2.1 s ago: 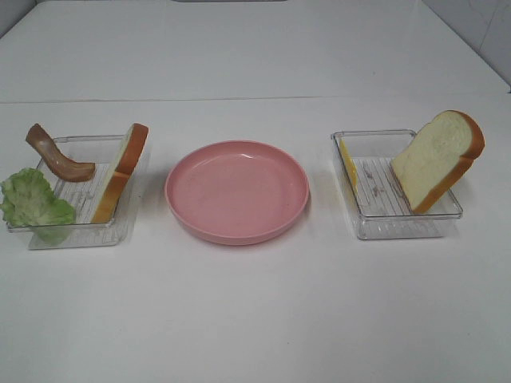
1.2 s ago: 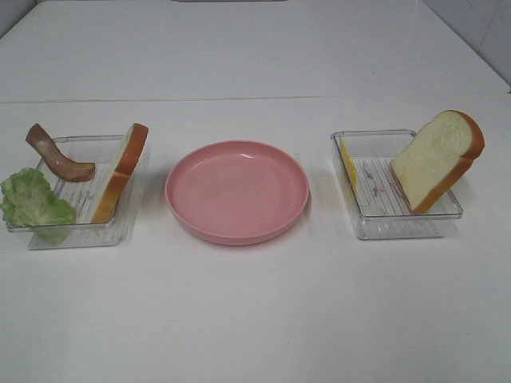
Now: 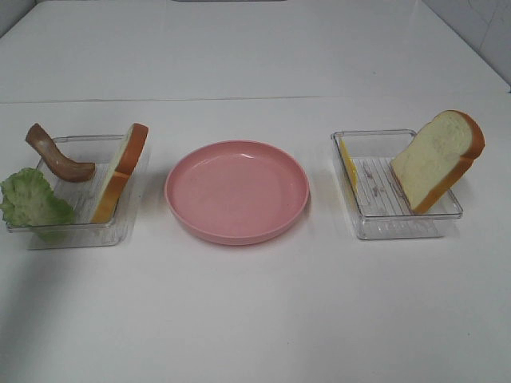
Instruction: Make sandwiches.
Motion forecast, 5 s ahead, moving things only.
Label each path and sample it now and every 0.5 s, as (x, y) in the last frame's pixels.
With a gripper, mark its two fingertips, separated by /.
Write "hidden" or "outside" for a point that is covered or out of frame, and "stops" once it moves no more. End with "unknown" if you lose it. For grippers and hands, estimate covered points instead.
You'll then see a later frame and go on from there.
white bread slice: (119, 173) (119, 173) (119, 173) (119, 173) (119, 173) (115, 174) (113, 174) (118, 165) (164, 132) (213, 119) (250, 146)
left gripper: outside (4, 77)/(66, 83) (73, 132)/(158, 140) (81, 140)/(161, 151) (89, 149)/(164, 162) (103, 155)/(148, 164) (111, 154)/(134, 160) (112, 141)/(135, 148) (144, 108)/(171, 113) (183, 98)/(211, 100) (217, 131)/(245, 129)

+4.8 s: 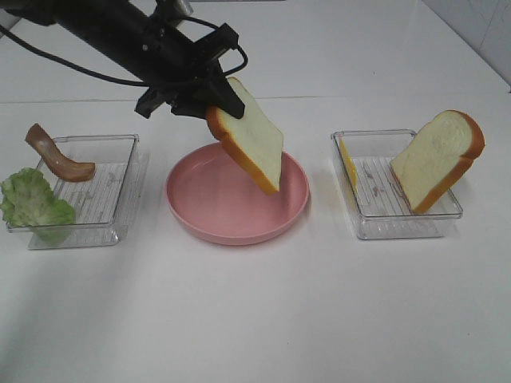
white bread slice: (246, 135) (256, 162) (258, 171) (246, 180) (237, 188) stops
green lettuce leaf: (35, 202) (35, 202) (35, 202) (35, 202) (35, 202) (35, 202) (35, 202) (35, 202) (35, 202) (34, 202) (28, 186)
left gripper: (212, 119)/(240, 118) (225, 149)/(251, 146) (226, 158)/(251, 155) (206, 173)/(249, 162) (160, 160)/(212, 148) (87, 148)/(118, 143) (10, 136)/(15, 140) (0, 169)/(25, 175) (0, 201)/(40, 207) (1, 203)/(18, 209) (2, 183)/(17, 187)

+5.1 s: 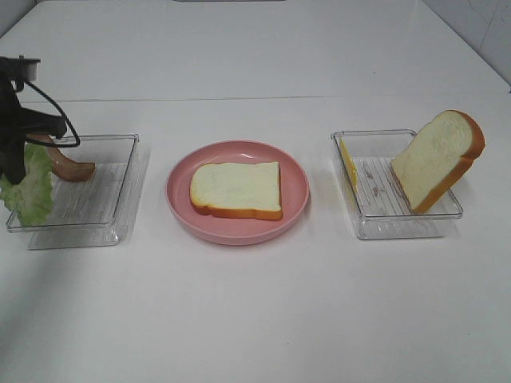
green lettuce leaf: (27, 184) (139, 151) (237, 124) (242, 141) (248, 157) (249, 169) (246, 173) (242, 176) stops
left gripper: (2, 180)/(17, 184) (117, 147)/(130, 150) (218, 122)/(228, 123) (222, 138)/(232, 139) (226, 154)/(235, 155) (226, 166)/(235, 168) (206, 160)/(226, 162) (161, 132)/(211, 132) (70, 102)/(136, 102) (3, 103)/(69, 103) (10, 143)/(70, 143)

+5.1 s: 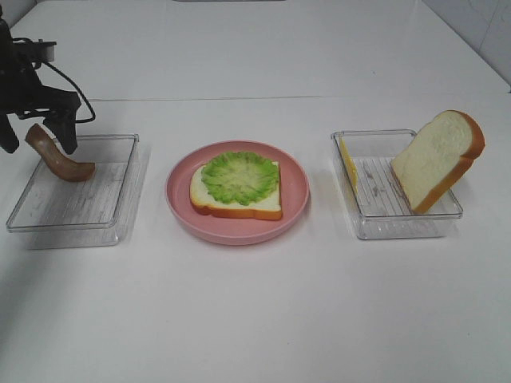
brown bacon strip: (57, 158) (57, 158) (56, 144) (53, 123) (127, 91) (221, 102) (267, 126) (273, 150) (265, 163) (251, 165) (248, 171)
left gripper: (12, 153)/(70, 154) (25, 152)/(62, 153) (34, 138)/(55, 138) (41, 116)/(50, 116) (109, 82)/(117, 81) (206, 93)/(214, 91) (255, 118)/(263, 116) (262, 142)/(270, 139) (247, 154)/(255, 153) (222, 157)/(230, 156) (218, 165)/(226, 164)

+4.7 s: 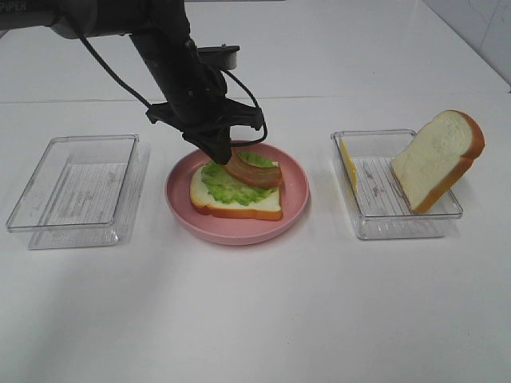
brown bacon strip: (249, 171) (246, 172) (237, 175) stops
left gripper: (220, 164)/(228, 164) (211, 163)/(229, 164) (176, 146)/(238, 153) (108, 90)/(168, 94) (0, 54)/(22, 58) outside outside outside outside outside outside
right gripper: outside outside outside outside outside outside outside outside outside (475, 27)/(509, 34) (373, 67)/(425, 72)

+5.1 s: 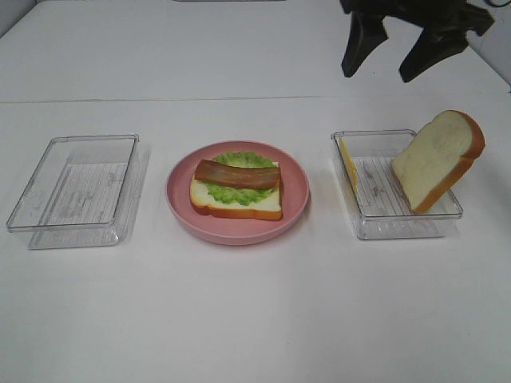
yellow cheese slice: (348, 165) (348, 165) (348, 165) (350, 166) (353, 168) (328, 137) (256, 101) (220, 136) (218, 162) (226, 170) (232, 171)
right gripper: (347, 77)/(404, 81) (325, 140)/(376, 143) (323, 165)/(372, 166) (337, 168)/(358, 168) (343, 169)/(351, 168) (324, 128)/(329, 129) (255, 84)/(260, 88) (222, 115)/(226, 119) (219, 143)/(223, 148) (228, 154)/(232, 158) (239, 163)/(243, 167)

